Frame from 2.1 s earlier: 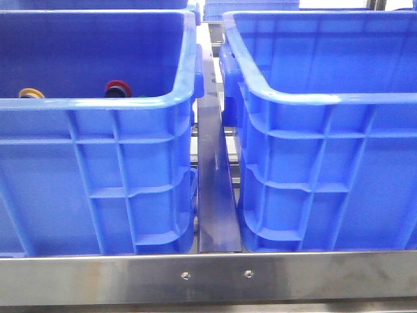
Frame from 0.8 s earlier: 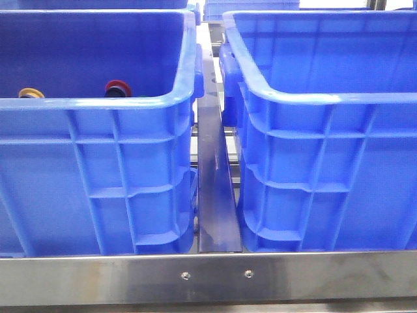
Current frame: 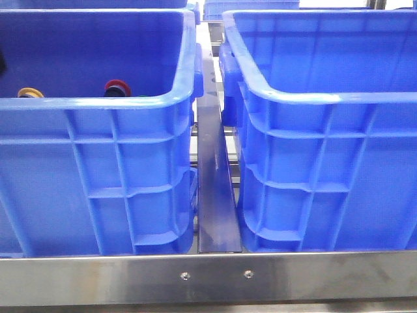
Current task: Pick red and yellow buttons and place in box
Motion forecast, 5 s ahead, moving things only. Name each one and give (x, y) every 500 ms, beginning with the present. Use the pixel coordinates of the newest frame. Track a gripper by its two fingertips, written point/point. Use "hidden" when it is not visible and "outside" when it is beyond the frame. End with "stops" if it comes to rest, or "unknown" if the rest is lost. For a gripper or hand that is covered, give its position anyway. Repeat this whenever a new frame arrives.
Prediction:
yellow push button: (29, 102) (29, 102) hidden (24, 75) (66, 34) (123, 19) (169, 21) (179, 21) (179, 21) (182, 18) (201, 3)
left gripper: (0, 75)/(2, 72) (0, 112)/(38, 110) (0, 119)/(36, 117) (6, 93)/(31, 89) (53, 48)/(78, 41) (110, 32)/(135, 23) (154, 38)/(179, 25) (163, 39)/(188, 26) (163, 39)/(188, 26) (161, 34)/(189, 24) (155, 8)/(193, 12)

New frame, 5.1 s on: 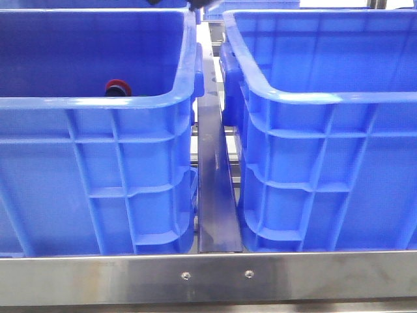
yellow push button: (205, 0) (314, 0) (347, 66) (341, 97) stops
left gripper: (153, 3)/(194, 9) outside outside outside outside outside (55, 50)/(114, 48) (68, 73)/(123, 71) (90, 111)/(139, 108) (99, 111)/(133, 109) (105, 103)/(128, 101)
right gripper: outside outside (342, 44)/(362, 44) (332, 83)/(355, 82) (326, 88)/(359, 87) (330, 50)/(370, 47) outside outside outside outside outside

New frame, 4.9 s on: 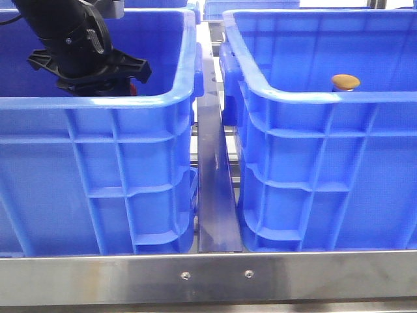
red push button: (121, 98) (134, 53) (171, 3) (210, 5) (211, 6) (227, 5) (315, 7) (415, 44) (409, 81) (402, 90) (401, 92)
left gripper: (106, 112)/(128, 110) (119, 66)/(142, 62) (156, 14)/(177, 9) (194, 18)/(214, 13) (195, 20)/(215, 14) (191, 16)/(219, 16) (176, 0)/(232, 22) stops
right gripper: outside outside outside outside (227, 0)/(248, 0) (223, 0)/(235, 0) outside outside (409, 60)/(416, 61) (395, 74)/(416, 75) (391, 80)/(416, 81)

